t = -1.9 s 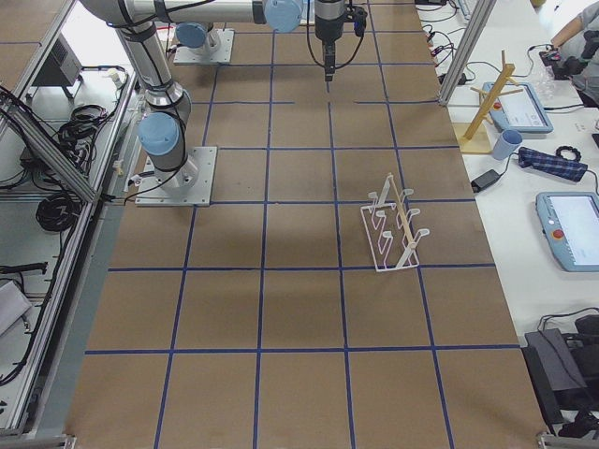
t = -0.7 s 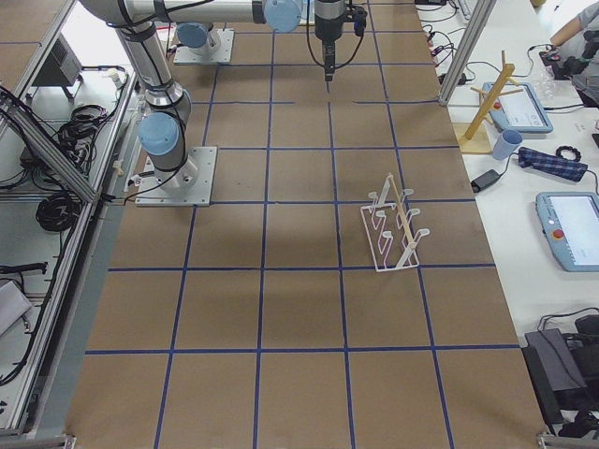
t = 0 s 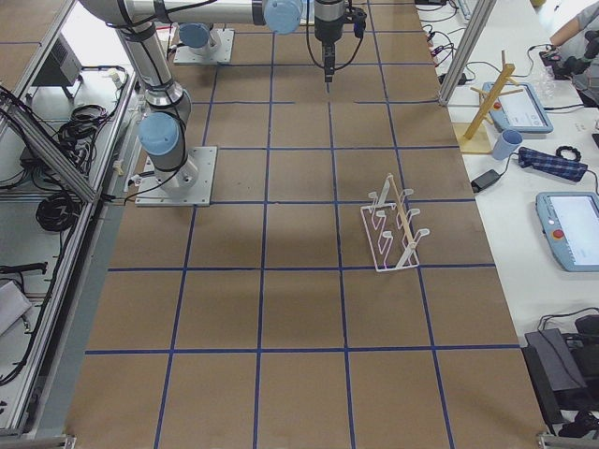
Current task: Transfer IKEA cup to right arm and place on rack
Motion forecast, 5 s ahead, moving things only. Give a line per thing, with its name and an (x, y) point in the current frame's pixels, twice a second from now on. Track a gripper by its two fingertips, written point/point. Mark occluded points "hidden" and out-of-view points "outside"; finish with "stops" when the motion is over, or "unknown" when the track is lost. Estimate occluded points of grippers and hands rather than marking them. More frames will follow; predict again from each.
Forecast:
robot's left gripper: outside outside outside outside outside outside outside/(308, 1) (310, 1)/(306, 5) (307, 3)/(307, 3) outside outside

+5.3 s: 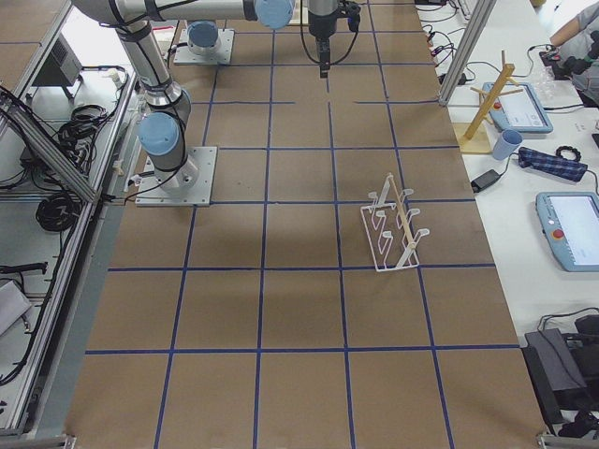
robot's left gripper: (320, 6)/(320, 6) (314, 21)/(314, 21) (312, 18)/(312, 17) (319, 2)/(319, 2) (321, 2)/(321, 1) (320, 2)/(321, 1) stops
robot's right gripper: (322, 59)/(324, 78) (318, 57)/(324, 78) (321, 47)/(334, 70) (322, 21)/(338, 46) (325, 6)/(331, 38) outside/(320, 24) outside/(321, 23) outside/(325, 14) outside/(337, 8) outside/(345, 4) outside/(340, 2)

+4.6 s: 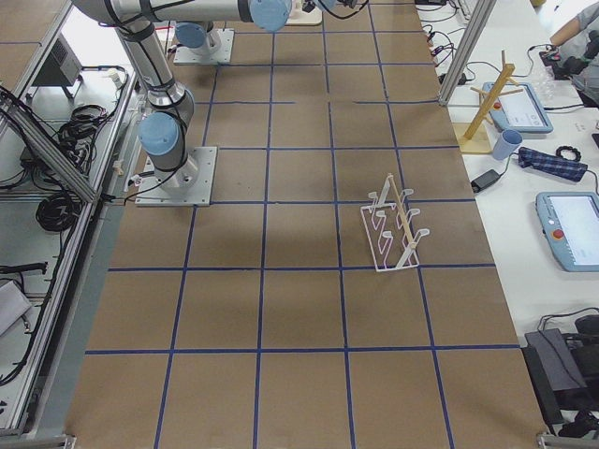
robot's left gripper: (317, 4)/(318, 3) (317, 4)/(317, 4) (316, 4)/(316, 3) (316, 4)/(316, 3) (315, 3)/(316, 2) (315, 2)/(315, 1) (314, 1)/outside (311, 6)/outside (311, 7)/outside (312, 12)/outside (309, 14)/outside
robot's right gripper: outside/(344, 3) outside/(340, 2) outside/(342, 2) outside/(336, 5) outside/(333, 6) outside/(324, 7) outside/(321, 5) outside/(319, 2) outside/(318, 2) outside/(316, 3) (305, 12)/(322, 21)

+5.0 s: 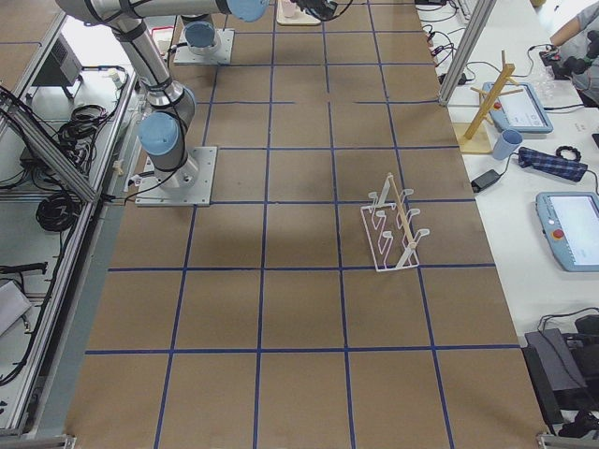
light blue cup: hidden (328, 75) (338, 116) (350, 164) (362, 190) (374, 199) (377, 204) (379, 208) (378, 213) (376, 219) (374, 222)
robot's left gripper: (309, 14)/outside (307, 5)/(316, 3) outside outside outside outside outside stops
robot's right gripper: (305, 12)/(322, 21) (314, 70)/(331, 79) (320, 134)/(339, 141) (339, 173)/(359, 178) (349, 191)/(369, 196) (364, 200)/(386, 204) (369, 207)/(391, 211) (371, 209)/(392, 214) (371, 212)/(392, 217) (368, 200)/(400, 207) (349, 149)/(378, 161)

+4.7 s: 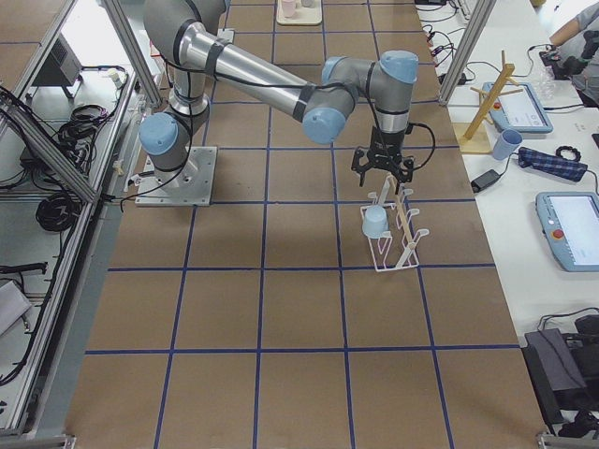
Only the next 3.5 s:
robot's right gripper: (363, 185)/(396, 192) (337, 113)/(362, 126) (312, 60)/(322, 76) (326, 50)/(328, 69) (336, 48)/(337, 68) (334, 54)/(335, 73) stops

